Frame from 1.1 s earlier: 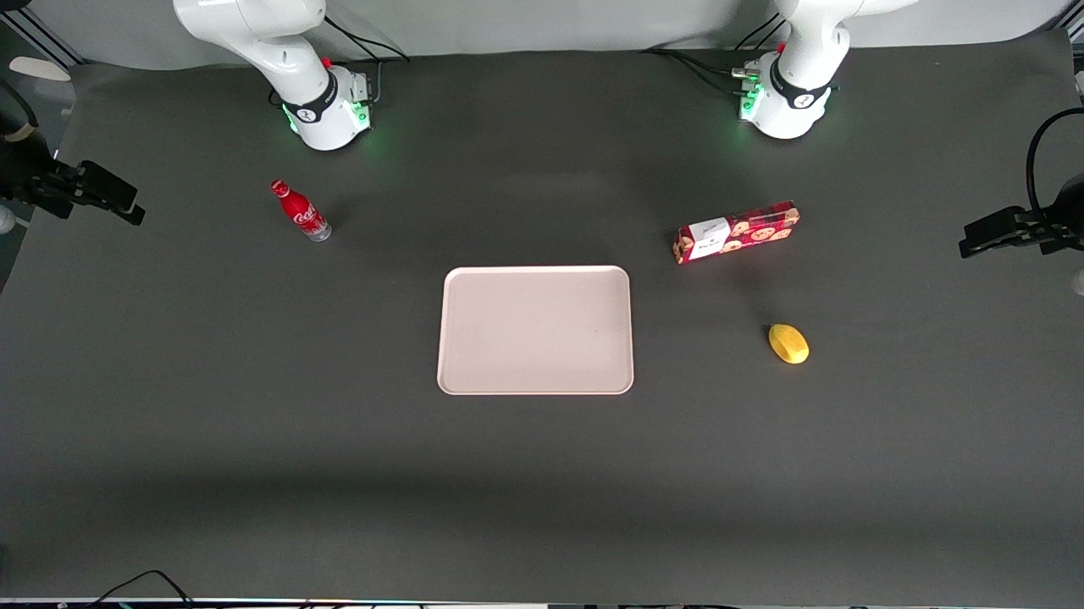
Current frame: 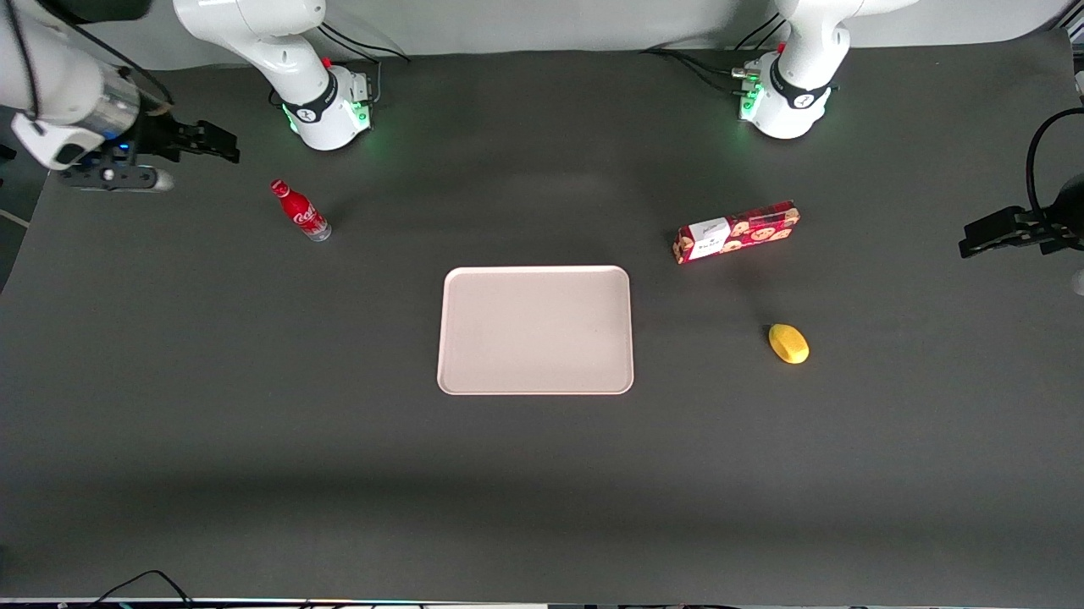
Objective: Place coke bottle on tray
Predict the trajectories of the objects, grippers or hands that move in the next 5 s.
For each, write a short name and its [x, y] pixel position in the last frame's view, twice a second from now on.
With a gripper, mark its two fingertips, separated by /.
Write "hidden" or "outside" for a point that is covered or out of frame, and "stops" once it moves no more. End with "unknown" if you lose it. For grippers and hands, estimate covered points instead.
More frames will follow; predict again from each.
red coke bottle: [303, 213] [303, 213] [303, 213] [303, 213] [305, 213] [301, 213] [262, 209] [258, 198] [390, 230] [454, 302] [470, 335]
gripper: [182, 157]/[237, 158] [247, 185]/[292, 186] [260, 191]/[303, 192] [268, 193]/[303, 194] [277, 193]/[298, 194] [278, 194]/[292, 194] [231, 185]/[247, 186] [206, 164]/[226, 164] [345, 194]/[364, 199] [432, 288]/[448, 295] [456, 320]/[471, 328]

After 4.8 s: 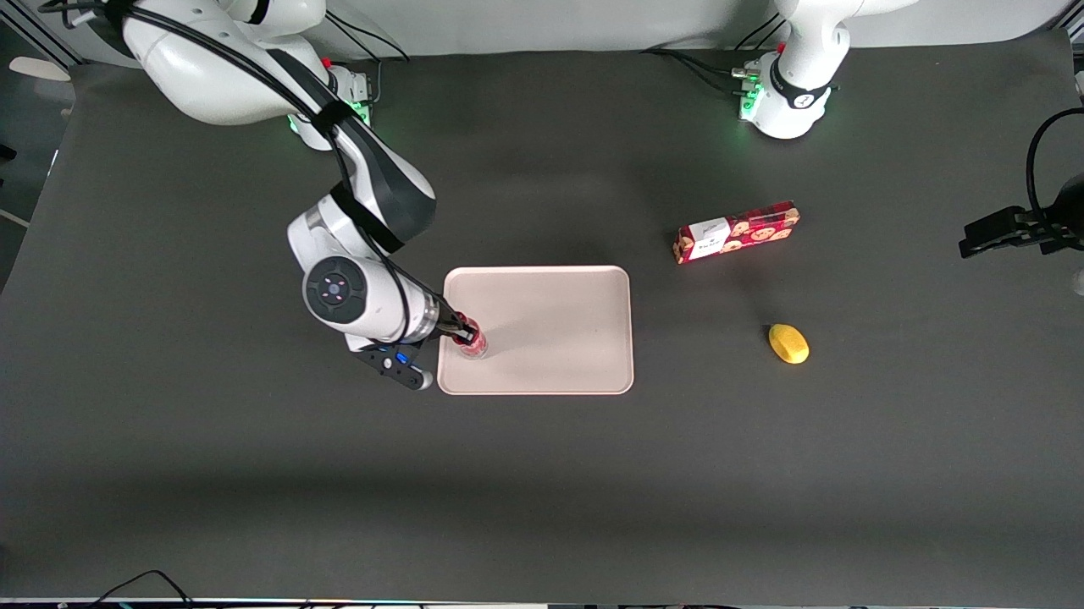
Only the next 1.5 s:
gripper: [451, 322]/[465, 329] [443, 316]/[473, 331] [329, 253]/[389, 269] [93, 224]/[163, 227]

